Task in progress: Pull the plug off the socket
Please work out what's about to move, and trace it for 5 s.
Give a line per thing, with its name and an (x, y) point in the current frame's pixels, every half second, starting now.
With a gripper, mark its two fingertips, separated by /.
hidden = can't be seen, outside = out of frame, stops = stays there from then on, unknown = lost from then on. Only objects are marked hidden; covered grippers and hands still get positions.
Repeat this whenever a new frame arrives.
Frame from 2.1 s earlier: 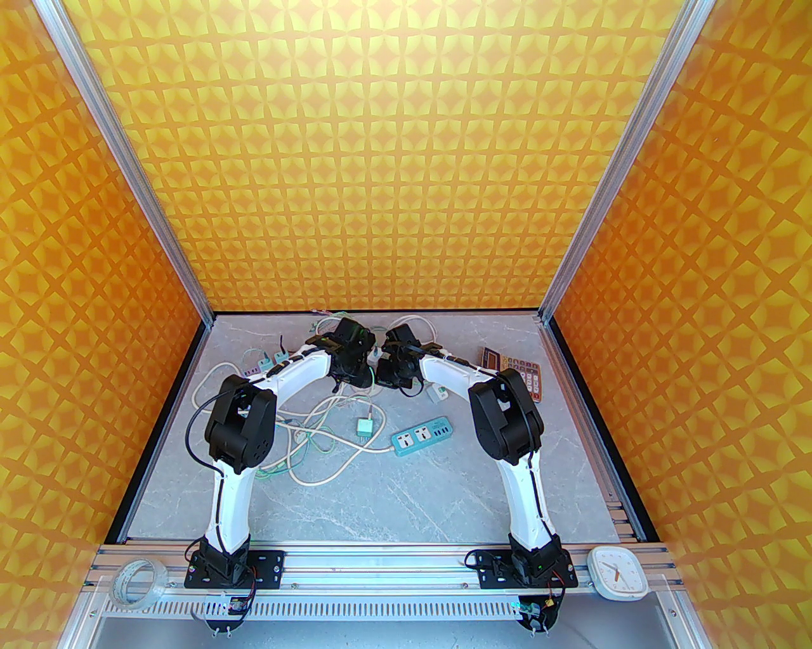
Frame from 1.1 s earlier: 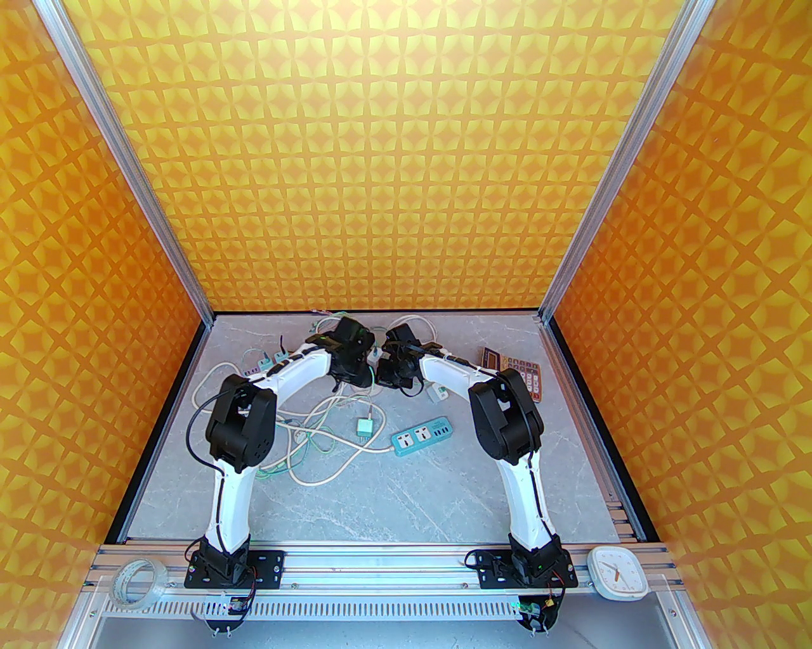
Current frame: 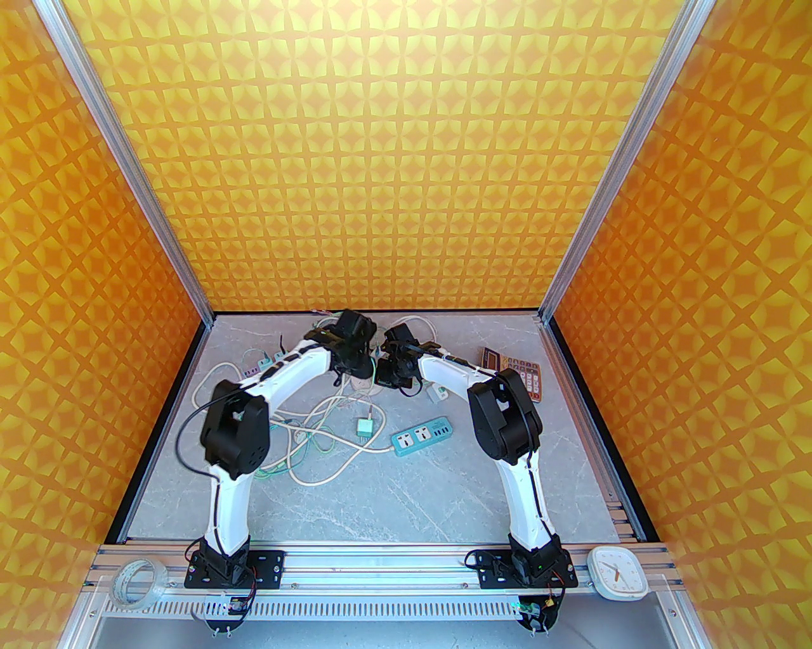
teal charger plug: hidden hidden hidden (302, 389) (300, 396) (297, 404) (302, 409) (310, 410) (307, 409) (309, 412) (316, 425)
left gripper: (367, 364)/(364, 376) (326, 368)/(323, 381) (308, 373)/(305, 386) (306, 378)/(303, 391) (307, 380)/(304, 393) (310, 382)/(307, 395) (313, 373)/(312, 388) (312, 361)/(313, 374) (305, 359)/(307, 372) (307, 358)/(309, 374) (317, 375)/(317, 392)
right gripper: (376, 382)/(377, 374) (377, 382)/(379, 374) (383, 383)/(384, 374) (390, 386)/(392, 373) (390, 388)/(391, 373) (387, 389)/(389, 373) (385, 390)/(386, 373) (373, 397)/(374, 380) (341, 400)/(342, 385) (323, 390)/(322, 376) (334, 389)/(332, 374)

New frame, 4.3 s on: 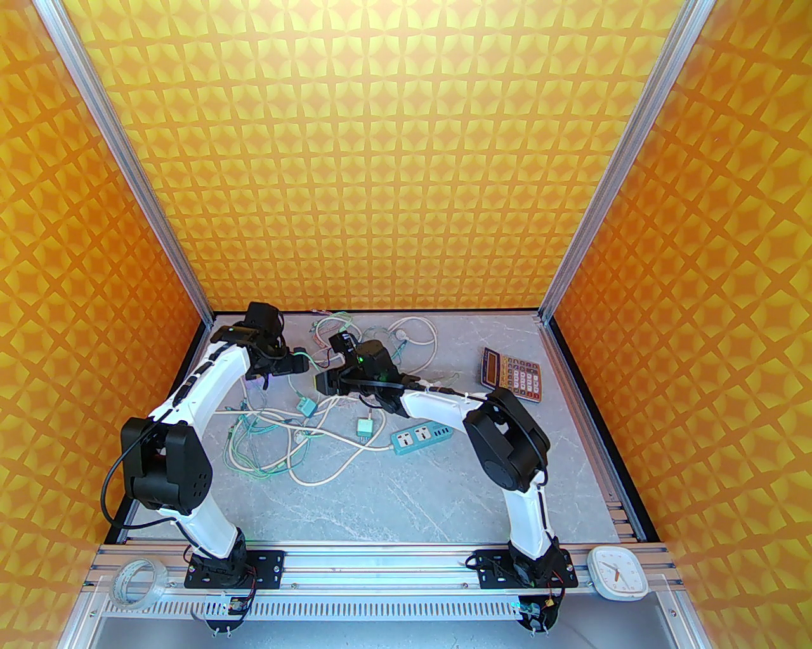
teal charger plug: (306, 407) (313, 420) (320, 432) (329, 443) (338, 448) stops
left gripper: (303, 351)/(306, 368) (313, 368)/(314, 385) (322, 385)/(322, 402) (330, 403)/(328, 422) (328, 418)/(324, 440) (325, 394)/(323, 414) (346, 375)/(343, 393) (352, 370)/(351, 385) (344, 361)/(344, 376) (352, 339)/(352, 354) (357, 351)/(356, 363)
right gripper: (318, 390)/(318, 376) (329, 390)/(328, 375) (340, 389)/(338, 373) (351, 391)/(348, 375) (362, 414)/(360, 399) (377, 442)/(374, 426) (385, 417)/(385, 399) (380, 387)/(382, 372) (370, 369)/(382, 366) (367, 363)/(382, 364) (367, 363)/(382, 364)

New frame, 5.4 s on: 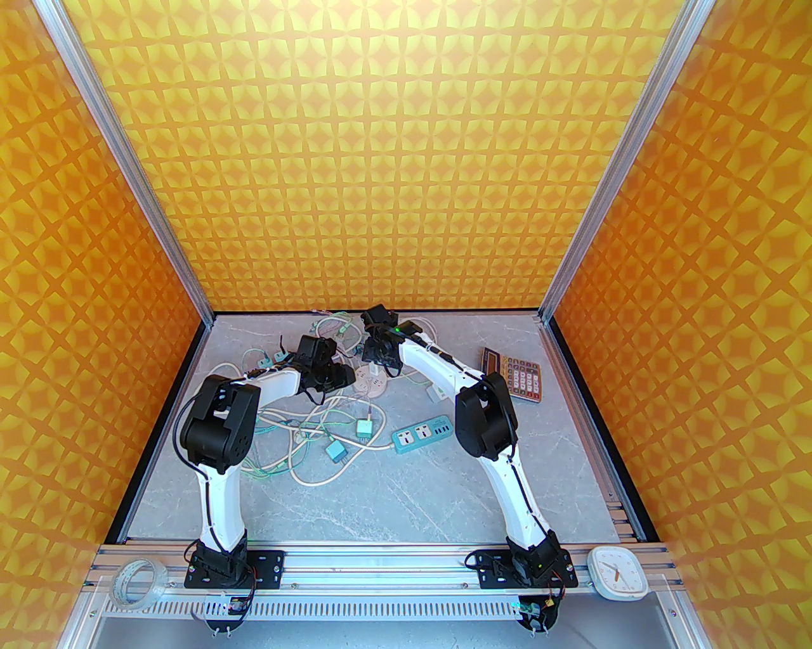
round pink socket: (369, 382) (367, 379) (369, 382) (373, 382) (377, 382) (379, 382) (381, 383) (387, 385) (395, 391) stops
white charger plug: (376, 363) (372, 361) hidden hidden hidden (381, 363) (382, 364) (387, 366) (395, 370) stops
left gripper: (353, 371)/(351, 382) (358, 370)/(357, 379) (362, 371)/(360, 380) (366, 372)/(365, 381) (370, 372)/(369, 381) (373, 373)/(371, 382) (373, 374)/(372, 383) (379, 378)/(377, 387) (387, 384)/(384, 393) stops
right gripper: (367, 361)/(382, 363) (363, 357)/(378, 360) (362, 364)/(377, 366) (365, 364)/(381, 366) (369, 364)/(385, 365) (372, 364)/(387, 366) (373, 365)/(388, 366) (378, 367)/(393, 368) (386, 372)/(402, 373) stops

